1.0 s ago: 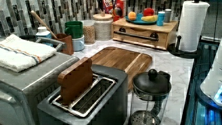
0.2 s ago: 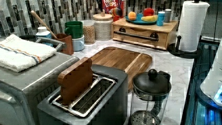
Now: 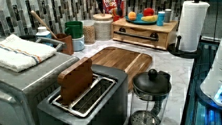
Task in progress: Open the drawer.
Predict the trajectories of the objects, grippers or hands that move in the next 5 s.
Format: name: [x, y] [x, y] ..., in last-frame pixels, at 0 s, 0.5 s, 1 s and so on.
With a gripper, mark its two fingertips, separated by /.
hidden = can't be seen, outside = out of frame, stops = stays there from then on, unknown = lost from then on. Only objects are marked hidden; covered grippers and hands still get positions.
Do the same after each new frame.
black robot gripper: [102, 13]/[119, 9] [114, 20]/[124, 15] [121, 24]/[128, 18] [124, 26]/[130, 20] [125, 31]/[131, 24] [125, 38]/[131, 31] [126, 42]/[131, 34] [126, 43]/[131, 35] [126, 43]/[133, 35] [125, 43]/[133, 35] [123, 45]/[131, 37]

